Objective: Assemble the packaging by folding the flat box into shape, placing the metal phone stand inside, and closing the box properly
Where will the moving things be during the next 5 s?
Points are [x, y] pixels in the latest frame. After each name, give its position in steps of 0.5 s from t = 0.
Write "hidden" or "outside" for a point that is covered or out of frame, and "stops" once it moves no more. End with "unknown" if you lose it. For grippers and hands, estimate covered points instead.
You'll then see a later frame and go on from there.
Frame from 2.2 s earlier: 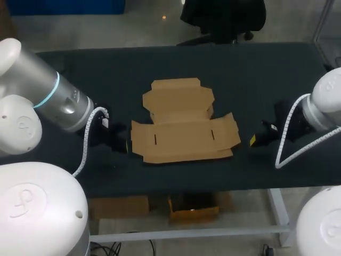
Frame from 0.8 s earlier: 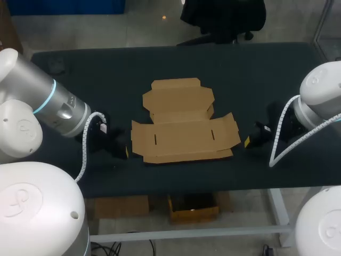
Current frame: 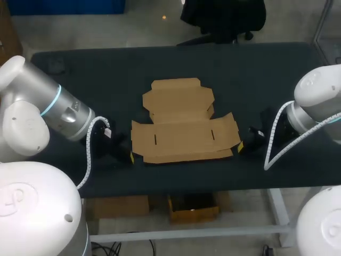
robot's left gripper: [129, 159] [132, 161] [134, 162] [135, 163] [135, 163] [136, 160] [139, 159] [140, 159] [138, 161] [141, 159] [143, 158]
robot's right gripper: [244, 150] [243, 152] [239, 153] [236, 154] [236, 153] [236, 152] [235, 153] [233, 152] [233, 153] stops

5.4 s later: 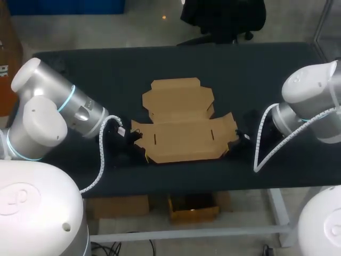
robot's left gripper: [144, 158] [146, 156] [144, 156] [146, 155] [147, 155] [151, 155] [155, 157] [157, 157] [159, 159] [160, 159] [161, 160]
robot's right gripper: [228, 153] [227, 151] [227, 151] [227, 149] [225, 146] [220, 147] [217, 147] [217, 150] [215, 153] stops

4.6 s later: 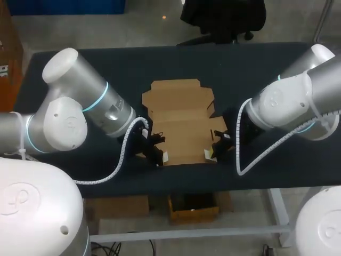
robot's left gripper: [160, 160] [161, 161] [163, 161] [163, 161] [162, 159] [153, 154] [144, 143] [137, 131] [129, 121] [129, 120] [130, 115]
robot's right gripper: [215, 154] [214, 155] [214, 155] [213, 155] [213, 152] [225, 145] [237, 136] [245, 121] [248, 114] [248, 114] [250, 108]

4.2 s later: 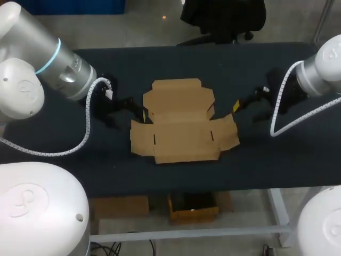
robot's left gripper: [129, 120] [131, 117] [131, 112] [133, 106] [134, 101] [137, 99] [137, 95] [136, 93] [135, 92] stops
robot's right gripper: [248, 114] [248, 111] [249, 103] [240, 96] [235, 93] [235, 92] [227, 91] [223, 94] [220, 95] [214, 96] [210, 97]

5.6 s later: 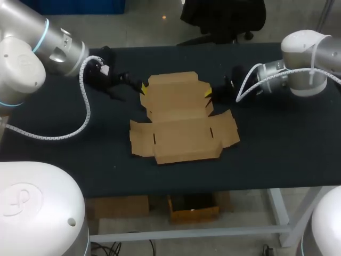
brown cardboard box blank: [182, 121] [183, 115] [182, 112] [181, 108] [182, 102] [182, 100] [180, 97] [180, 93] [178, 90] [177, 87] [176, 85]
robot's left gripper: [132, 93] [133, 91] [133, 90] [133, 87] [128, 79] [134, 72] [137, 68] [138, 68] [145, 63] [152, 60] [157, 59]
robot's right gripper: [209, 96] [210, 91] [211, 84] [211, 83] [213, 77] [213, 75] [213, 71] [212, 68] [211, 66] [209, 64] [208, 62]

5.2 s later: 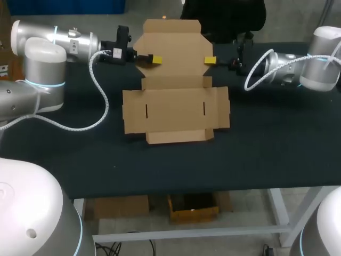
brown cardboard box blank: [176, 85] [176, 85] [176, 84] [176, 82] [177, 78] [178, 74] [180, 70] [182, 68] stops
robot's left gripper: [157, 59] [157, 59] [158, 58] [158, 58] [157, 53] [159, 49] [161, 45] [163, 43] stops
robot's right gripper: [208, 61] [208, 61] [208, 61] [209, 61] [220, 60] [231, 62] [237, 68] [241, 78] [240, 78] [234, 88] [227, 101]

